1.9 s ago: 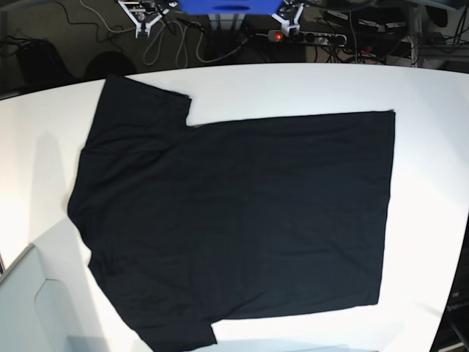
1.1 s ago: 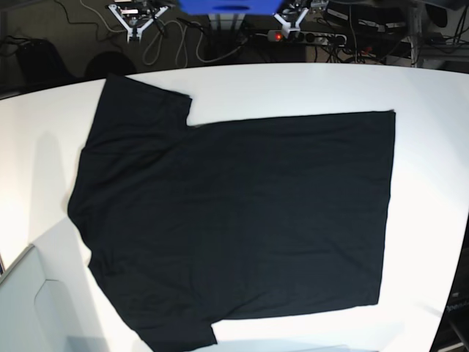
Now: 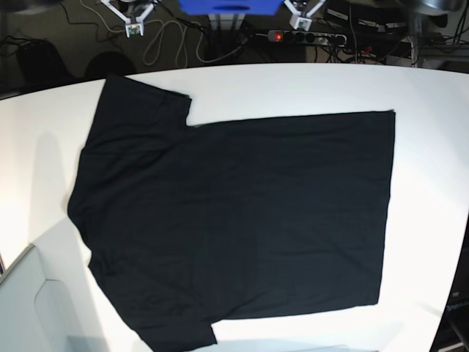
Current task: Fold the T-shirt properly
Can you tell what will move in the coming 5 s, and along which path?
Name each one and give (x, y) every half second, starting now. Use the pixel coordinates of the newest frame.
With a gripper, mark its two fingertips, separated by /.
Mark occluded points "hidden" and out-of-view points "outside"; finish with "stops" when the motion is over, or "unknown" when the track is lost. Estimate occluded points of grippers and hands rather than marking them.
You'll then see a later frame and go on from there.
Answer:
robot's left gripper: (288, 2)/(288, 2) (328, 22)/(328, 22) (376, 62)/(369, 61) (387, 96)/(370, 94) (406, 119)/(387, 121) (416, 108)/(399, 113) (409, 111)/(393, 116) (395, 119)/(395, 119) stops
robot's right gripper: (131, 13)/(130, 13) (122, 21)/(121, 21) (110, 53)/(109, 53) (126, 97)/(98, 95) (119, 107)/(91, 104) (121, 106)/(93, 103) (119, 106)/(91, 104) (117, 103)/(90, 102) (105, 111)/(76, 110) (99, 113)/(80, 111) (87, 113)/(86, 113)

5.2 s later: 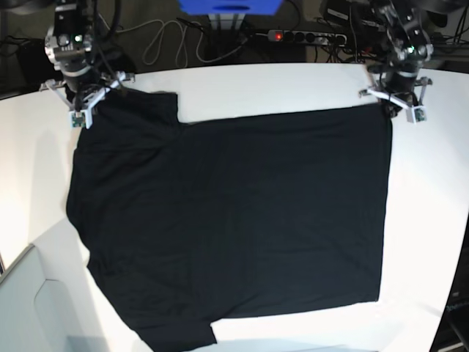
black T-shirt: (223, 213) (224, 210) (224, 208) (224, 208) (224, 208) (224, 206) (226, 199) (225, 191) (225, 202) (226, 220) (227, 224)
robot's left gripper: (397, 113)/(396, 114) (407, 120)/(407, 120) (404, 114)/(403, 114) (404, 114)/(403, 114) (404, 114)/(403, 114) (404, 113)/(403, 113) (414, 107)/(413, 107) (414, 97)/(413, 97) (420, 131)/(419, 131) (416, 156)/(415, 156) (423, 171)/(422, 171)
robot's right gripper: (86, 117)/(85, 117) (87, 104)/(86, 104) (97, 116)/(81, 115) (105, 112)/(78, 111) (105, 109)/(97, 109) (95, 111)/(95, 112) (97, 99)/(96, 100) (82, 92)/(82, 92) (91, 149)/(91, 150) (100, 200)/(100, 200) (108, 236)/(107, 236)

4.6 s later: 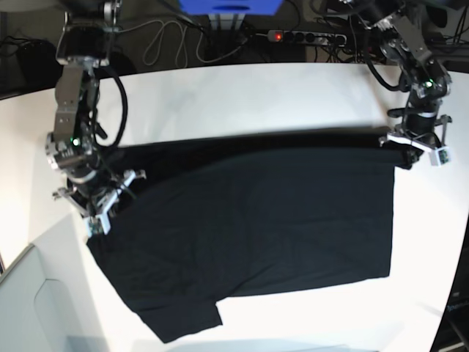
black T-shirt: (226, 221) (228, 224) (229, 227) (229, 227) (229, 227) (228, 226) (225, 225) (223, 224) (220, 206) (218, 176) (220, 166)
robot's left gripper: (419, 159)/(418, 160) (422, 172)/(421, 172) (428, 176)/(418, 181) (425, 149)/(405, 158) (413, 139)/(396, 149) (404, 144)/(403, 145) (403, 143)/(402, 143) (424, 174)/(422, 175) (410, 141)/(409, 141) (405, 101)/(404, 102) (409, 78)/(408, 78)
robot's right gripper: (106, 216)/(106, 216) (108, 237)/(108, 237) (114, 227)/(104, 228) (121, 209)/(93, 216) (100, 197)/(73, 201) (85, 193)/(61, 194) (73, 183)/(71, 183) (48, 227)/(46, 227) (58, 172)/(56, 172) (53, 130)/(51, 130) (51, 125)/(49, 126)

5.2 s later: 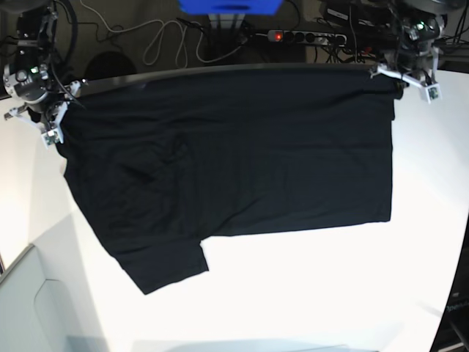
black T-shirt: (221, 162) (221, 160) (221, 159) (221, 158) (221, 158) (221, 158) (221, 158) (221, 157) (221, 157) (224, 152) (226, 137)
robot's left gripper: (410, 84)/(408, 84) (412, 81)/(406, 84) (420, 88)/(414, 91) (439, 130)/(420, 139) (445, 186)/(429, 197) (418, 206)/(402, 215) (407, 217)/(390, 224) (399, 214)/(382, 220) (387, 215)/(386, 215) (402, 211)/(402, 212) (418, 187)/(417, 187)
robot's right gripper: (51, 125)/(49, 126) (56, 112)/(45, 115) (48, 130)/(20, 136) (71, 200)/(43, 203) (92, 242)/(63, 239) (101, 244)/(72, 243) (103, 238)/(77, 237) (99, 237)/(79, 236) (91, 238)/(90, 237) (89, 245)/(87, 245) (70, 219)/(68, 219)

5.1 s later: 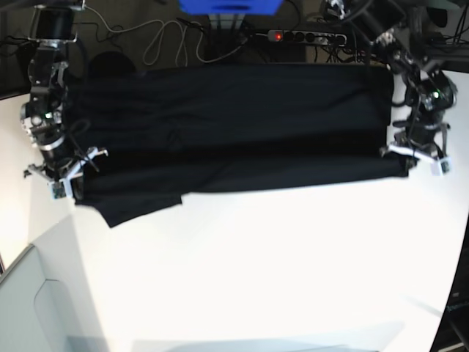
robot's left gripper: (416, 171)/(415, 171) (414, 151)/(398, 159) (414, 163)/(397, 173) (397, 166)/(384, 174) (392, 168)/(391, 169) (396, 169)/(395, 169) (400, 162)/(391, 167) (394, 158)/(393, 158) (400, 163)/(399, 163) stops
robot's right gripper: (71, 207)/(69, 207) (73, 193)/(68, 194) (80, 196)/(62, 199) (80, 195)/(62, 198) (80, 196)/(62, 199) (80, 196)/(62, 199) (80, 196)/(62, 199) (80, 204)/(59, 207) (100, 226)/(72, 232) (105, 214)/(79, 216) (96, 208)/(95, 209)

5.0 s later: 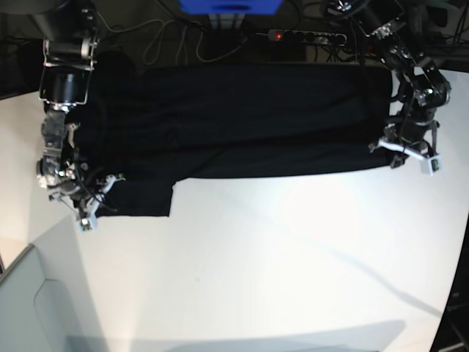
black T-shirt: (224, 128) (224, 127) (222, 122) (222, 121) stops
robot's left gripper: (403, 164)/(402, 164) (403, 164)/(402, 165) (397, 150)/(396, 150) (397, 144)/(396, 144) (404, 142)/(403, 143) (399, 132)/(398, 132) (399, 126)/(396, 128) (402, 117)/(390, 123) (401, 116)/(387, 123) (397, 102)/(384, 109) (412, 119)/(399, 126)
robot's right gripper: (96, 208)/(95, 209) (88, 211)/(87, 211) (80, 170)/(79, 170) (74, 148)/(73, 148) (77, 139)/(76, 139) (78, 126)/(76, 127) (83, 123)/(59, 131) (86, 129)/(57, 138) (97, 116)/(71, 124) stops

